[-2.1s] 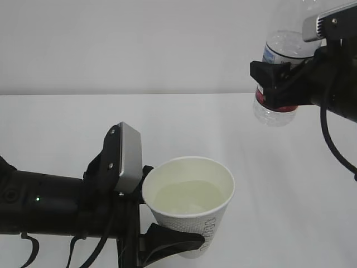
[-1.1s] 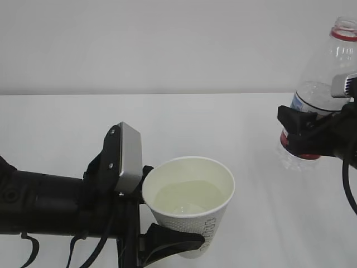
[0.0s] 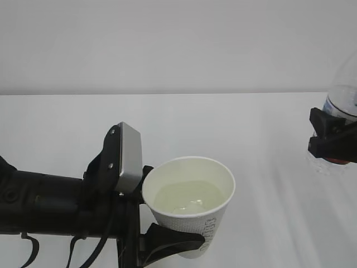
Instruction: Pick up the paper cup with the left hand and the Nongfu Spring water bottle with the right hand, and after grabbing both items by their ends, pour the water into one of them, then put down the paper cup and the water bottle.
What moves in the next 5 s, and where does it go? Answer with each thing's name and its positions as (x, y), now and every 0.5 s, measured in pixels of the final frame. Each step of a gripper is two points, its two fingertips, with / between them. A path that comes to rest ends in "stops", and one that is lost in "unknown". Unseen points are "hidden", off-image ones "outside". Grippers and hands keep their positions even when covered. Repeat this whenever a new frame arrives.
clear water bottle with red label: (351, 108) (335, 112) (323, 115) (317, 125) (314, 130) (313, 134) stops
robot's left gripper: (189, 199)/(198, 234) (189, 198)/(198, 234) (189, 198)/(198, 234) (189, 197)/(198, 233) (189, 197)/(198, 232) (189, 197)/(198, 232) (189, 197)/(198, 232) (188, 195)/(198, 230) (190, 193)/(200, 228) stops
robot's right gripper: (316, 117)/(348, 112) (308, 127)/(338, 123) (296, 122)/(325, 119) (292, 134)/(319, 131) (290, 142)/(316, 139) (287, 143)/(316, 139) (287, 143)/(320, 141) (290, 123)/(326, 121) (290, 120)/(329, 116) (301, 94)/(344, 89) (319, 62)/outside

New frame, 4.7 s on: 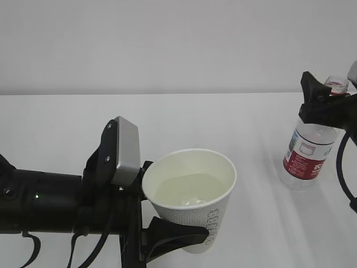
white paper cup: (190, 197) (190, 196) (190, 196) (190, 196) (191, 195) (191, 195) (191, 194) (191, 194) (191, 191) (186, 169) (177, 148)
robot's left gripper: (192, 193)/(201, 227) (192, 192)/(201, 227) (192, 192)/(202, 227) (192, 192)/(202, 226) (192, 191)/(202, 226) (194, 191)/(204, 225) (194, 190)/(203, 225) (194, 190)/(203, 225) (193, 188)/(204, 223) (189, 170)/(202, 199) (178, 147)/(195, 171)
robot's right gripper: (306, 83)/(351, 78) (326, 53)/outside (338, 49)/outside outside outside outside outside outside (355, 73)/outside stops

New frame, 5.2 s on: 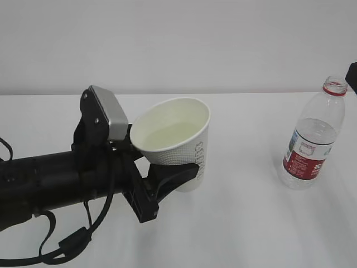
white paper cup: (174, 141) (151, 125) (122, 112) (92, 99) (63, 90) (38, 87) (21, 88) (15, 91) (13, 94) (15, 99) (16, 103)
robot's left gripper: (174, 143)/(192, 165) (153, 130)/(171, 147) (123, 115)/(142, 128) (93, 105)/(113, 115) (60, 96)/(82, 103) (33, 93)/(57, 97) (15, 96)/(39, 97) (12, 103)/(37, 103) (11, 106)/(35, 106) (14, 112)/(39, 112) (10, 112)/(35, 111)

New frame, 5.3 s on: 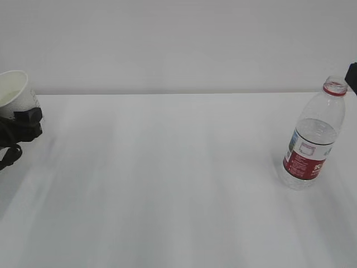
white paper cup: (16, 104) (17, 107) (23, 107) (30, 116) (32, 119) stops
robot's left gripper: (10, 113)/(35, 112) (9, 117)/(33, 115) (16, 113)/(40, 111) (23, 127)/(46, 125) (24, 126)/(50, 125) (22, 128)/(53, 126) (17, 126)/(48, 124) (16, 140)/(48, 137) (5, 121)/(38, 118) outside/(32, 121) outside/(12, 86)

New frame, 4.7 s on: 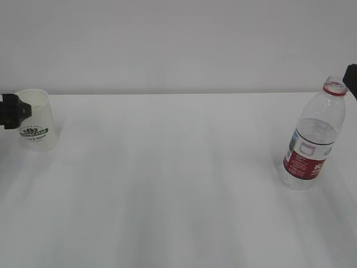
robot's left gripper: outside/(25, 110) outside outside outside outside outside stops
robot's right gripper: (352, 76)/outside (354, 72)/outside (354, 72)/outside (354, 72)/outside (353, 73)/outside outside outside outside outside stops

